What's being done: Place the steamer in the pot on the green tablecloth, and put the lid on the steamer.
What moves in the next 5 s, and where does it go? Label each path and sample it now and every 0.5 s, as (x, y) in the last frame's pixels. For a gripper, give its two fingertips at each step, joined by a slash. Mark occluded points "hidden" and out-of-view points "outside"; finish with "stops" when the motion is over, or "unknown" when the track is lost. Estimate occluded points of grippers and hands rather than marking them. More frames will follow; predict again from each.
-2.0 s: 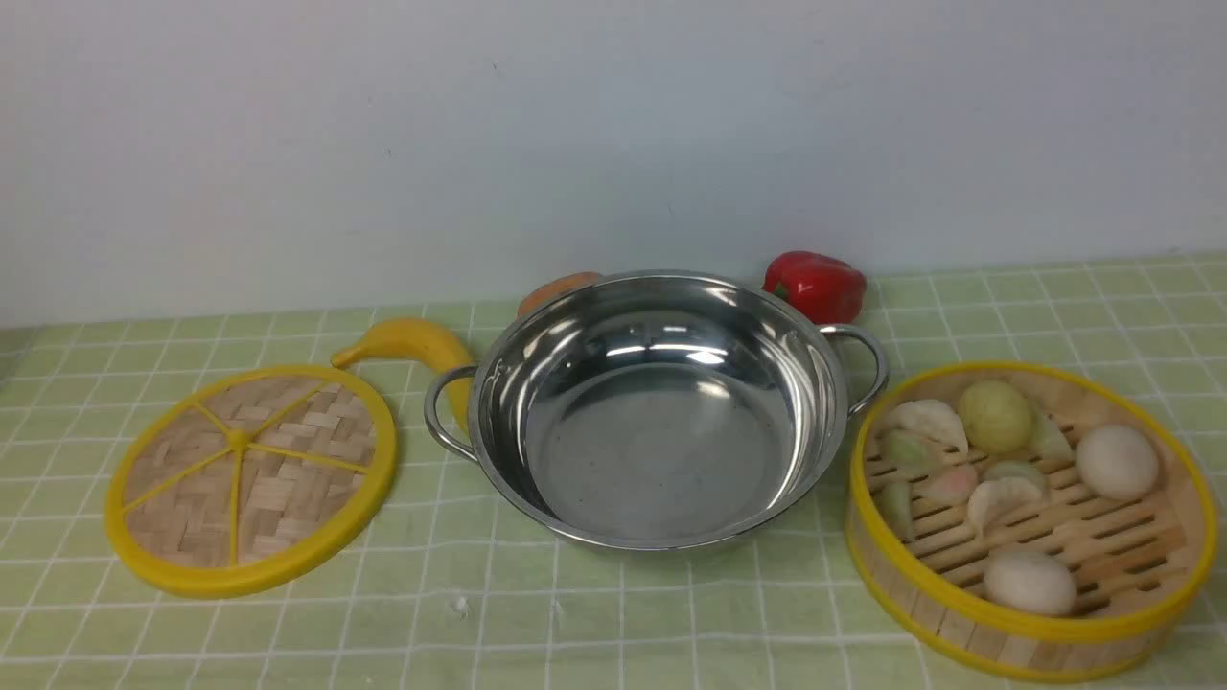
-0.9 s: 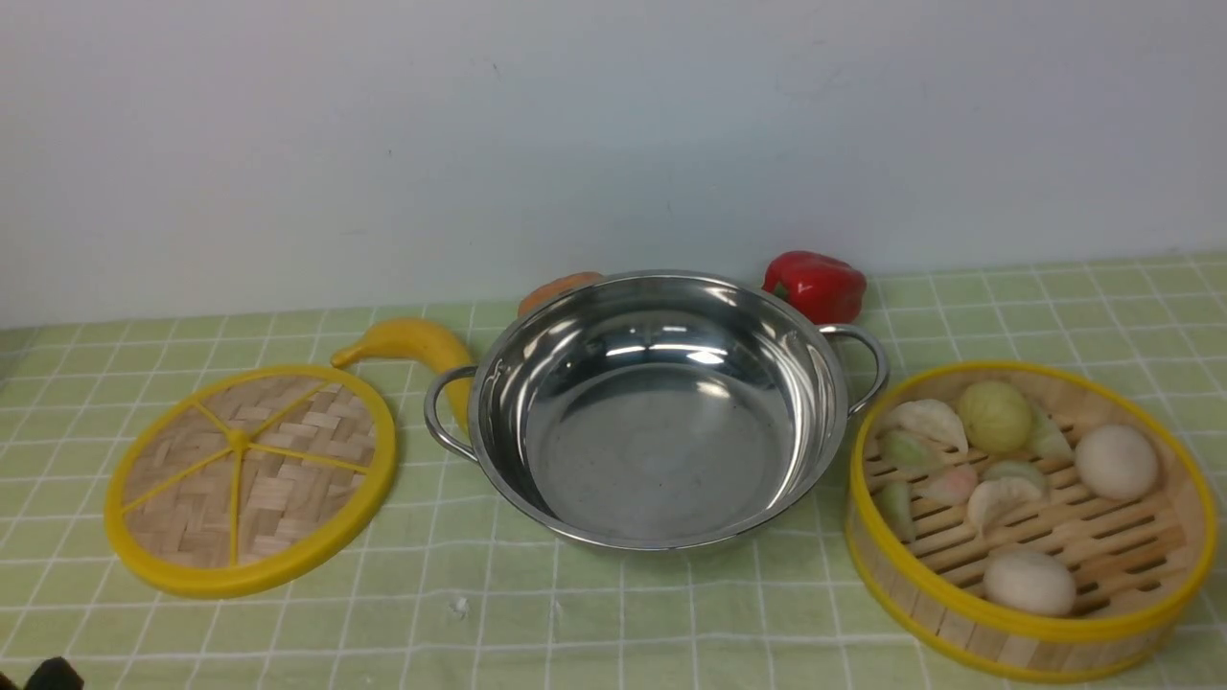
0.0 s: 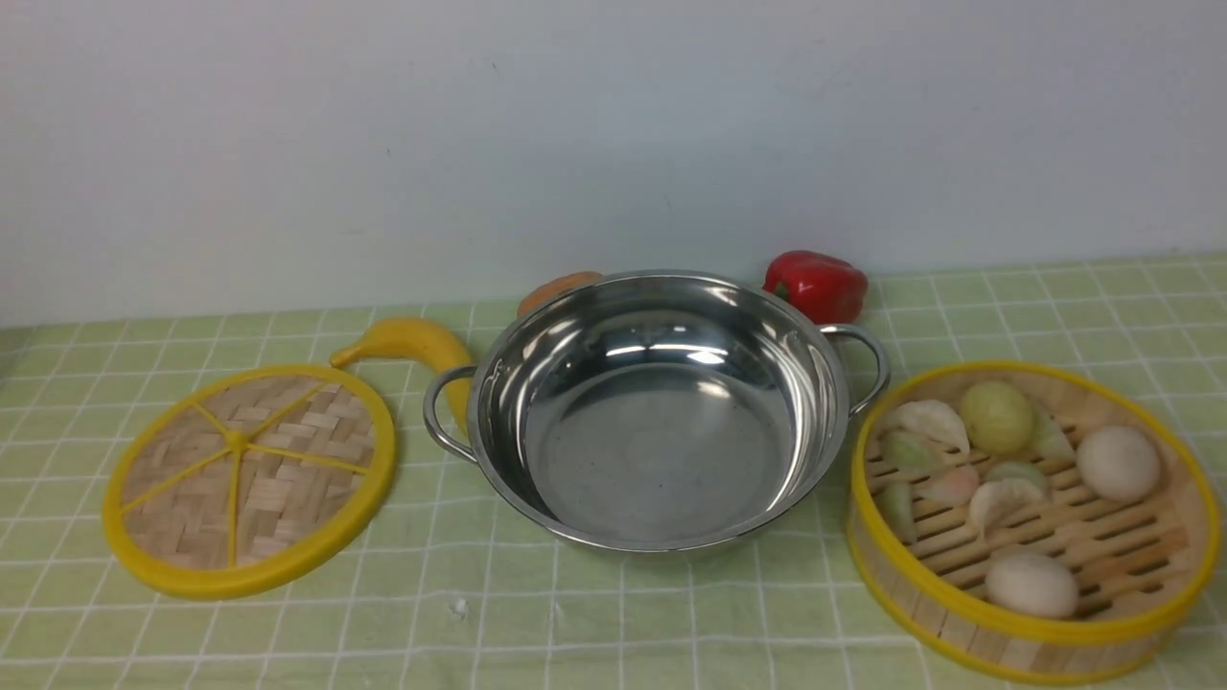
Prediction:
bamboo steamer with food: (1031, 517) (1031, 517) (1031, 517) (1031, 517) (1056, 524) (1119, 541) (1160, 474) (982, 295) (677, 332) (633, 357) (640, 372)
robot's left gripper: outside outside (53, 559)/(109, 550) (66, 551)/(121, 543) (68, 543)/(123, 535) stops
robot's right gripper: outside outside outside (1188, 530)/outside (1220, 547)/outside outside outside (1225, 223)/outside (815, 273)/(827, 272) (758, 314)/(769, 314) (762, 325)/(772, 324)

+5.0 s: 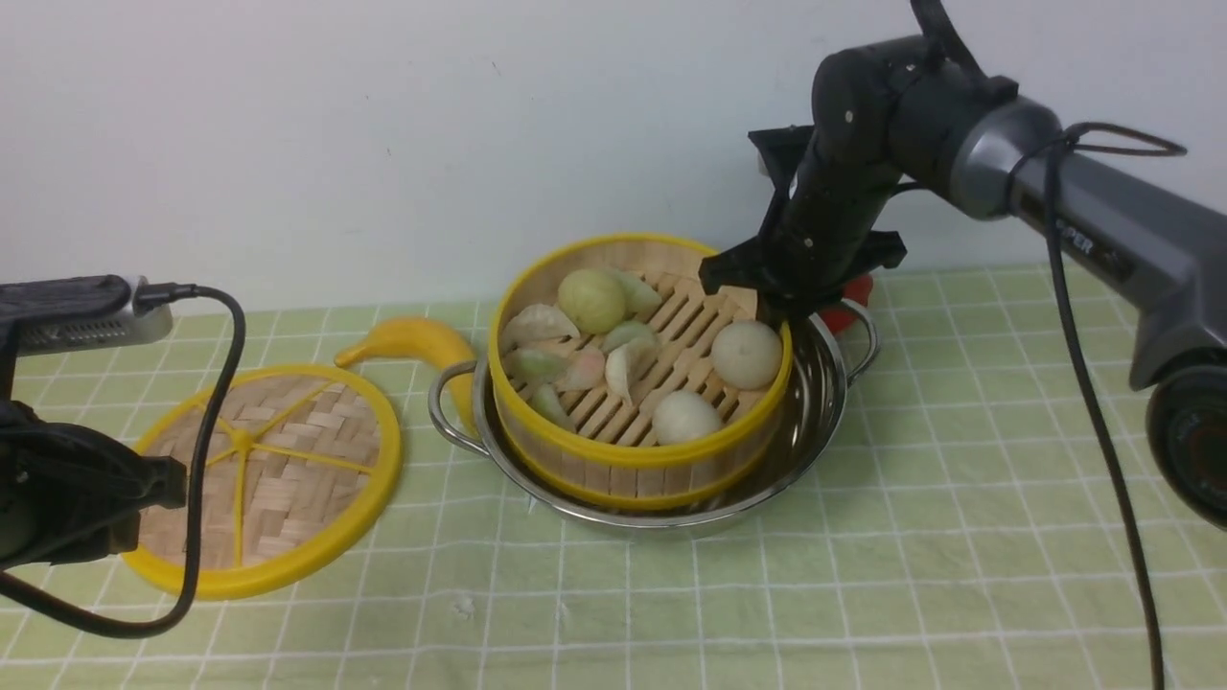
yellow-rimmed woven lid: (251, 479) (251, 479) (251, 479) (251, 479) (251, 479) (251, 479) (251, 479) (179, 347) (528, 312) (638, 347) (650, 363)
robot's left gripper: (68, 539)/(122, 532) (68, 539)/(122, 532) (69, 535)/(123, 528) (102, 450)/(152, 443) (192, 383)/(233, 378) (223, 442)/(261, 439) (236, 454)/(267, 452) (158, 339)/(181, 339) (539, 258)/(559, 263) (618, 317)/(635, 324) (634, 329)/(650, 336)
robot's right gripper: (762, 325)/(772, 324) (775, 324)/(786, 323) (759, 340)/(784, 338) (736, 289)/(806, 281) (864, 13)/outside outside outside outside outside outside outside

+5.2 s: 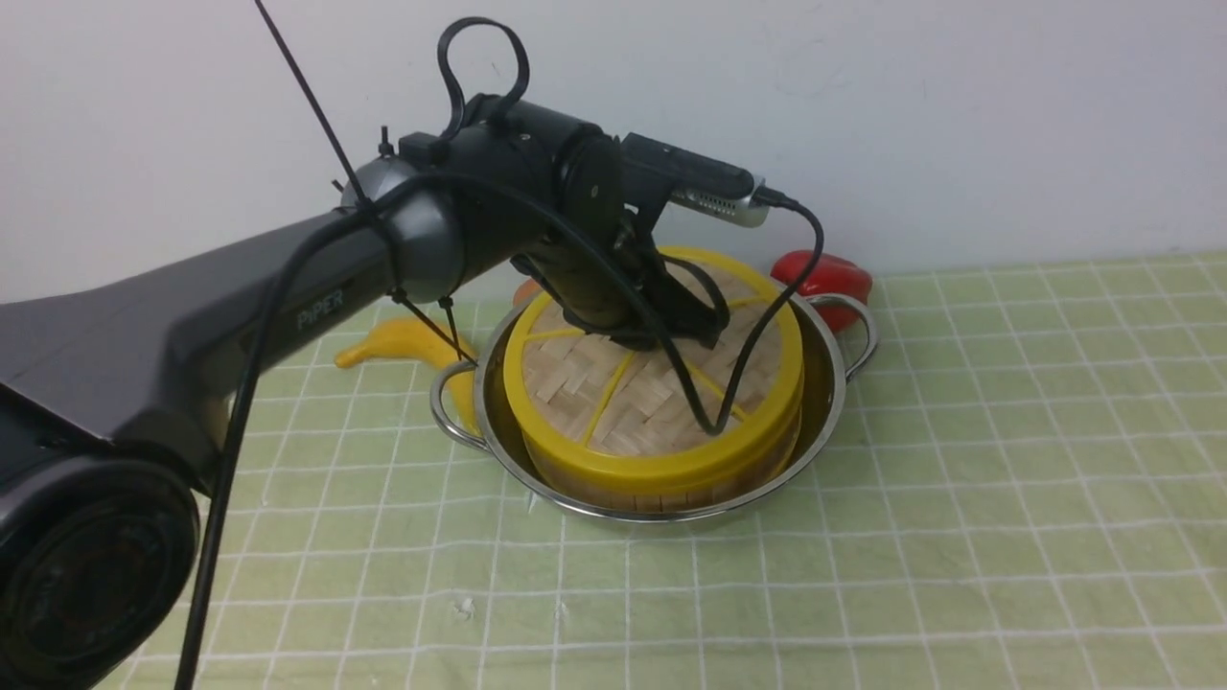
robot's left gripper: (637, 331)/(654, 338) (641, 328)/(658, 335) (640, 330)/(657, 338) (642, 332)/(659, 339) (651, 303)/(668, 310) (648, 332)/(665, 339) (646, 329)/(663, 335) (648, 328)/(665, 334) (651, 321)/(668, 327) (652, 317)/(668, 323) (612, 273)/(675, 300)

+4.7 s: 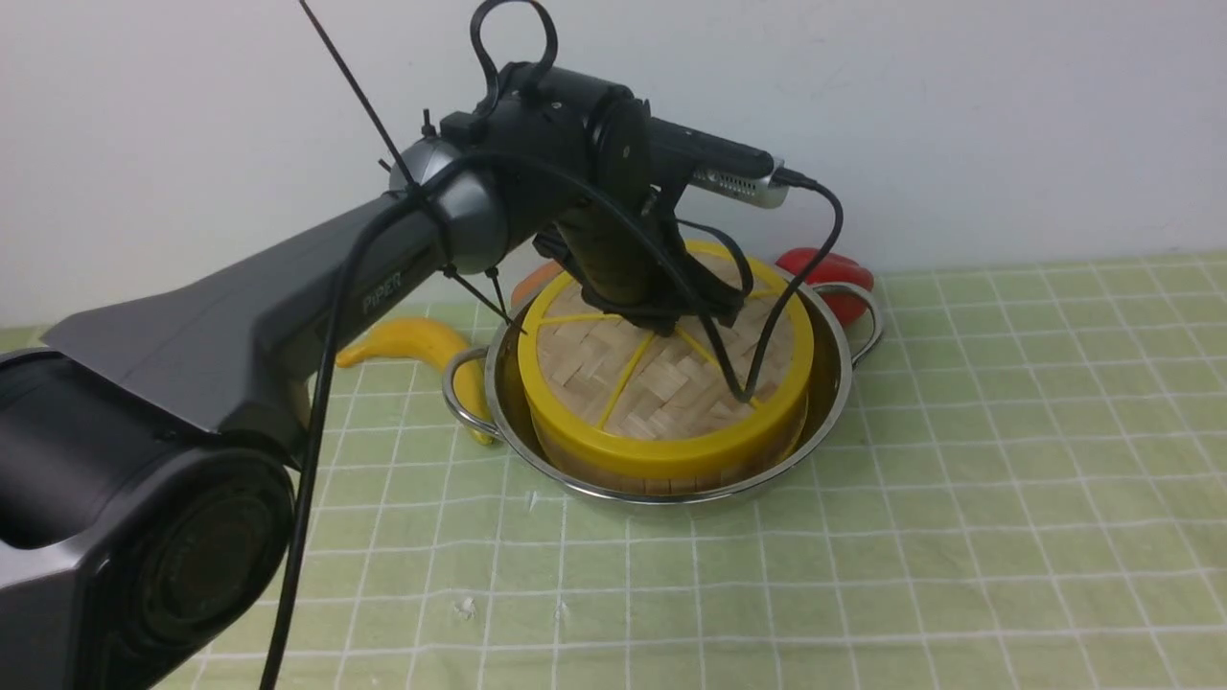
robot's left gripper: (649, 316)/(671, 324) (548, 188)/(634, 226) (465, 264)/(465, 264) (416, 505)/(417, 505) (352, 537)/(356, 539) outside outside outside stops

